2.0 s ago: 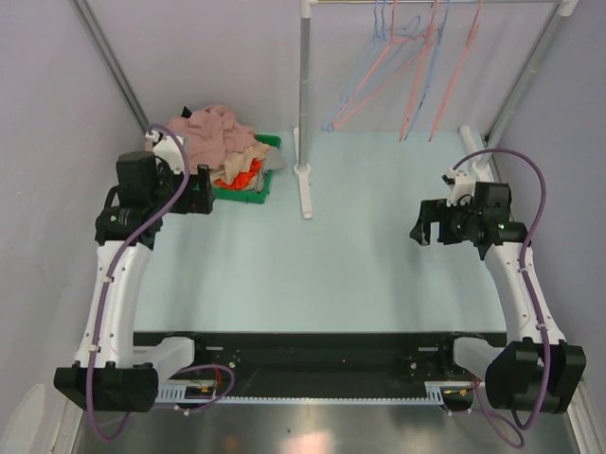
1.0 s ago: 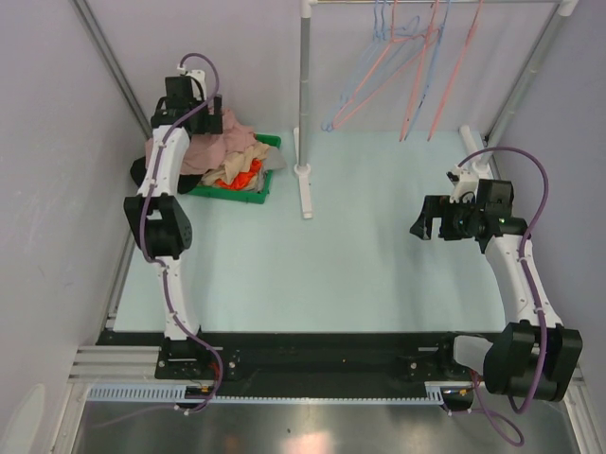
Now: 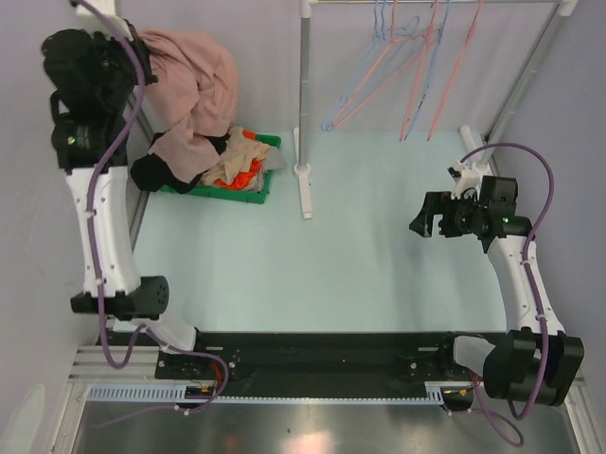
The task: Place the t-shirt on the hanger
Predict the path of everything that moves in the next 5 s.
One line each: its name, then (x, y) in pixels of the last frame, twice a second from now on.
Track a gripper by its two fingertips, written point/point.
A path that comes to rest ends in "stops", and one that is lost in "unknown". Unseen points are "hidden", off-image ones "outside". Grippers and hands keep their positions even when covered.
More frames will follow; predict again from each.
pink t-shirt: (191, 97) (225, 196) (274, 241) (294, 256) (296, 251) (301, 247) (310, 241) (327, 238) (352, 240) stops
robot's left gripper: (147, 42)/(147, 42) (223, 107)/(223, 107) (297, 213)/(297, 213) (315, 199)/(329, 205) (204, 197)/(237, 202) (190, 220)/(221, 221) (191, 219)/(221, 218) (216, 210)/(242, 224) (263, 224)/(279, 245) (265, 228)/(282, 246) (255, 232)/(273, 248)
robot's right gripper: (411, 226)/(438, 224) (410, 219)/(436, 214) (411, 220)/(439, 211) (394, 229)/(419, 214) (319, 289)/(327, 256) (275, 312)/(278, 283) (280, 300)/(280, 300) (367, 214)/(367, 214) (434, 238)/(436, 237) (407, 243)/(422, 221) (347, 263)/(350, 246)

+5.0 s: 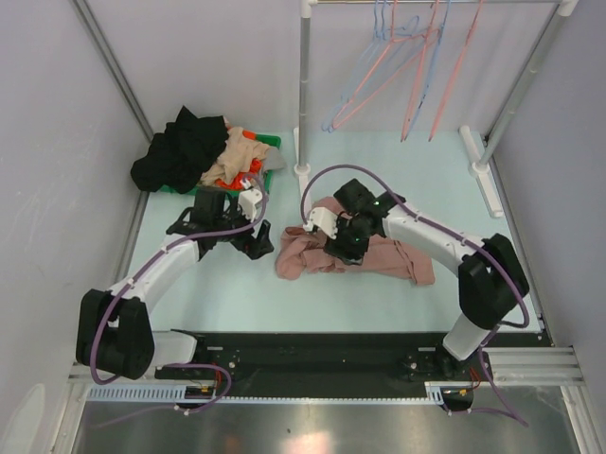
pink t-shirt: (350, 241) (352, 250) (358, 239) (360, 239) (360, 239) (345, 215) (325, 215) (326, 250) (321, 268) (320, 273) (320, 273)
robot's left gripper: (255, 232)/(273, 248) (254, 235)/(272, 252) (282, 234)/(295, 255) (306, 248)/(311, 274) (304, 262)/(304, 265) (258, 172)/(258, 172) (236, 187)/(236, 187) (249, 248)/(249, 248) (239, 269)/(239, 269) (234, 248)/(246, 261) (269, 259)/(271, 280)
robot's right gripper: (347, 263)/(350, 246) (358, 237)/(358, 237) (398, 208)/(398, 208) (396, 209)/(396, 209) (399, 208)/(399, 208) (405, 187)/(405, 187) (419, 170)/(419, 170) (375, 243)/(375, 243) (359, 255)/(359, 255) (376, 252)/(391, 234) (380, 283)/(393, 271)

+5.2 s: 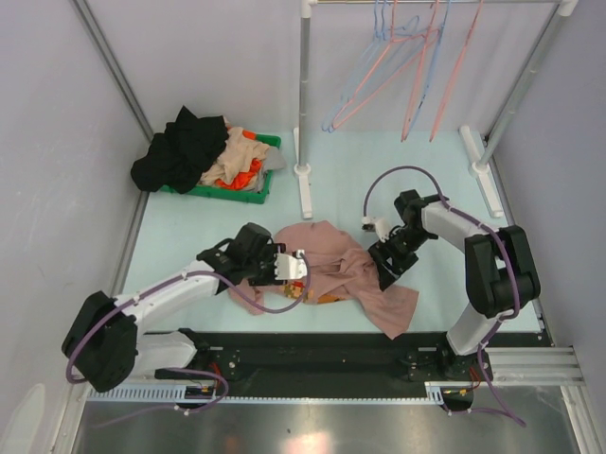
robot's left gripper: (270, 256)/(271, 274) (265, 249)/(265, 249) (264, 247)/(264, 247) (263, 247)/(263, 247) (264, 250)/(264, 250) (255, 256)/(262, 269) (243, 223)/(262, 252) (245, 210)/(271, 233) (230, 192)/(260, 214) stops
robot's right gripper: (382, 288)/(393, 278) (400, 266)/(400, 266) (395, 281)/(409, 264) (391, 296)/(392, 294) (410, 272)/(412, 269) (395, 272)/(405, 251) (402, 269)/(421, 237) (418, 213)/(454, 206) (452, 115)/(481, 124) (444, 89)/(468, 95) (443, 86)/(443, 86)

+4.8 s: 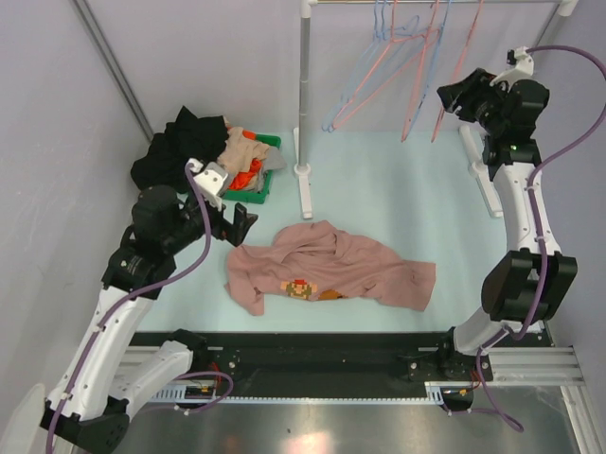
pink wire hanger: (456, 72) (468, 68) (475, 72) (463, 132) (407, 219) (382, 241) (358, 263) (341, 275) (342, 268) (344, 264) (367, 249)
robot's left gripper: (226, 192)/(256, 214) (227, 194)/(257, 216) (231, 192)/(260, 215) (247, 197)/(270, 225) (262, 232)/(277, 264) (276, 234)/(281, 272) (292, 255)/(293, 277) (292, 273)/(292, 273) (293, 272)/(293, 272) (293, 271)/(293, 272) (273, 239)/(283, 256)
robot's right gripper: (440, 89)/(455, 93) (451, 84)/(451, 84) (465, 77)/(465, 77) (463, 167)/(463, 167) (409, 237)/(409, 237) (369, 272)/(369, 272) (360, 284)/(360, 284) (365, 290)/(363, 268) (329, 266)/(330, 239) (315, 254)/(315, 254) (358, 221)/(358, 221)

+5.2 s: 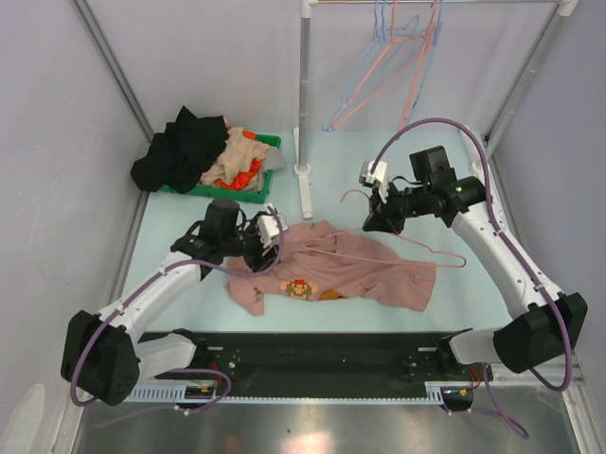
pink wire hanger: (379, 242) (379, 245) (367, 240) (359, 235) (343, 233) (325, 233) (321, 236) (319, 237) (313, 241) (306, 248) (305, 255)
robot's left gripper: (273, 240)/(281, 260) (275, 244)/(274, 264) (276, 244)/(276, 244) (275, 239)/(275, 239) (277, 241)/(277, 241) (276, 232)/(276, 234) (256, 234)/(258, 253) (275, 243)/(275, 245) (283, 240)/(283, 243) (282, 249)/(282, 249) (281, 254)/(281, 254)
robot's right gripper: (364, 227)/(364, 227) (366, 233)/(366, 233) (350, 229)/(350, 229) (346, 226)/(346, 226) (327, 224)/(327, 224) (308, 224)/(308, 224) (304, 227)/(304, 227) (302, 229)/(302, 229) (290, 231)/(290, 231) (300, 234)/(303, 211) (326, 238)/(338, 226)

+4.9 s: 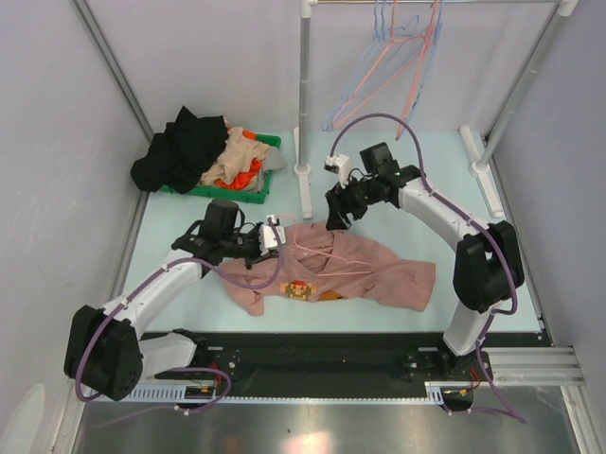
pink t-shirt: (324, 268) (324, 268) (324, 268) (324, 267) (328, 264) (331, 264) (331, 265) (331, 266) (332, 265) (346, 261) (373, 253)
pink wire hanger: (306, 255) (303, 254) (294, 245) (293, 240) (310, 235) (318, 235) (319, 239) (320, 241) (338, 234) (368, 226) (407, 217)
robot's left gripper: (282, 254)/(282, 254) (280, 253)/(280, 253) (269, 249)/(269, 249) (263, 245)/(263, 245) (282, 237)/(282, 237) (299, 233)/(299, 233) (300, 237)/(300, 237) (299, 236)/(299, 236) (279, 233)/(280, 237) (278, 208)/(283, 229) (305, 197)/(309, 226)
robot's right gripper: (327, 228)/(338, 214) (335, 242)/(339, 239) (353, 234)/(353, 234) (364, 233)/(364, 233) (352, 238)/(352, 238) (355, 237)/(364, 223) (333, 246)/(337, 226) (320, 236)/(320, 236) (345, 230)/(345, 230) (356, 227)/(356, 227) (418, 223)/(418, 223)

